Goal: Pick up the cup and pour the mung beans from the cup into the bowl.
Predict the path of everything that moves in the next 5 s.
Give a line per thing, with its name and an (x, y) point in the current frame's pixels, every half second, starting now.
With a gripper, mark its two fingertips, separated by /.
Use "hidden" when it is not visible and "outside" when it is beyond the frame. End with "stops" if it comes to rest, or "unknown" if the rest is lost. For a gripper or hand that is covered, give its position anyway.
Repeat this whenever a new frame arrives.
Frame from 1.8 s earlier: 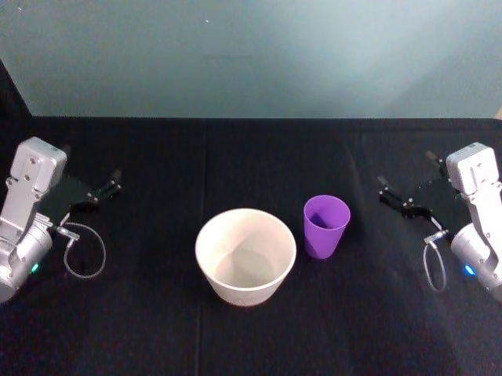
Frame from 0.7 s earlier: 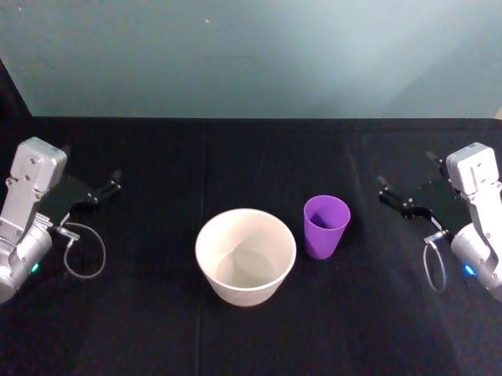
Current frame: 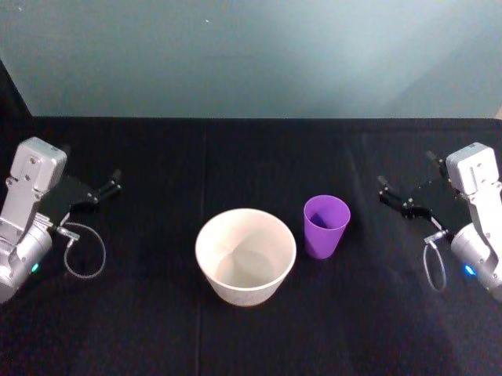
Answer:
purple cup: (325, 226) (325, 226) (325, 226) (325, 226) (325, 226) (325, 226) (325, 226) (324, 224) (321, 222) (319, 222) (323, 209)
robot's right gripper: (382, 182)/(427, 158) (382, 182)/(427, 158) (382, 182)/(427, 158) (382, 182)/(427, 158) (382, 195)/(426, 170) (366, 240)/(407, 209) (334, 255)/(374, 224) (319, 243)/(358, 214) (306, 233)/(343, 208) (296, 232)/(333, 208) (295, 231)/(325, 210)

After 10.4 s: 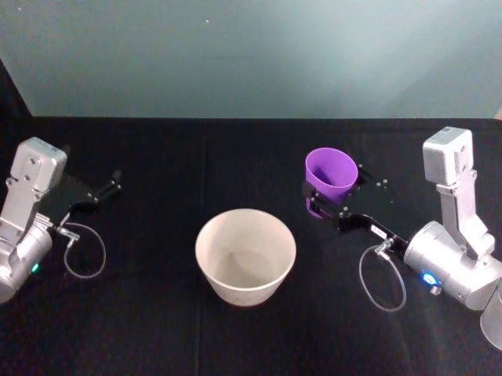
purple cup: (329, 182) (321, 185) (301, 190) (287, 194) (277, 199) (273, 205) (273, 205) (269, 206) (266, 209) stops
mung beans: hidden hidden (313, 197) hidden (285, 206) (276, 211) (270, 213) (263, 217) (257, 224) (251, 230) (249, 239)
robot's right gripper: (306, 189)/(335, 169) (298, 196)/(327, 171) (286, 206)/(310, 174) (278, 211)/(295, 174) (270, 217)/(281, 179) (268, 220)/(271, 183) (268, 221)/(266, 185) (262, 221)/(257, 186) (261, 223)/(252, 190) stops

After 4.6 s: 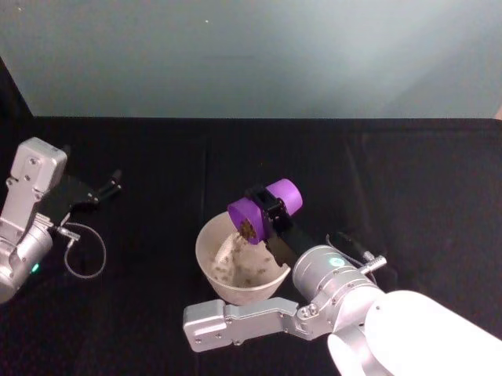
mung beans: (250, 232) (249, 240) (247, 249) (246, 255) (246, 259) (245, 263) stops
robot's right gripper: (262, 226)/(251, 193) (262, 224)/(251, 191) (263, 223)/(252, 191) (264, 223)/(253, 191) (264, 222)/(253, 190) (265, 220)/(251, 189) (266, 225)/(249, 197) (268, 223)/(248, 196) (267, 221)/(243, 198) (268, 221)/(242, 201) (269, 218)/(244, 197)

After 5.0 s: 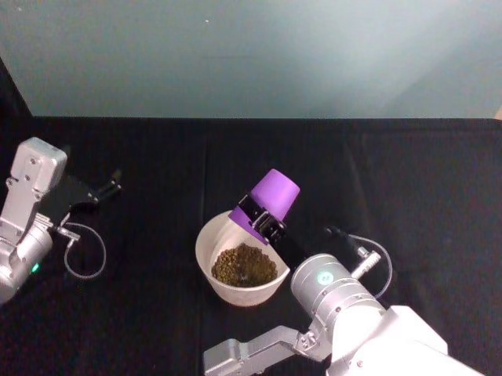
purple cup: (265, 207) (278, 183) (304, 176) (327, 173) (337, 182) (333, 193) (329, 205) (327, 212) stops
robot's right gripper: (269, 218)/(244, 197) (275, 198)/(267, 165) (304, 185)/(322, 148) (314, 186)/(344, 158) (313, 186)/(342, 168) (310, 204)/(337, 190) (307, 210)/(333, 196) (301, 214)/(338, 194) (317, 178)/(358, 157) (372, 153)/(419, 133) (376, 186)/(421, 171)

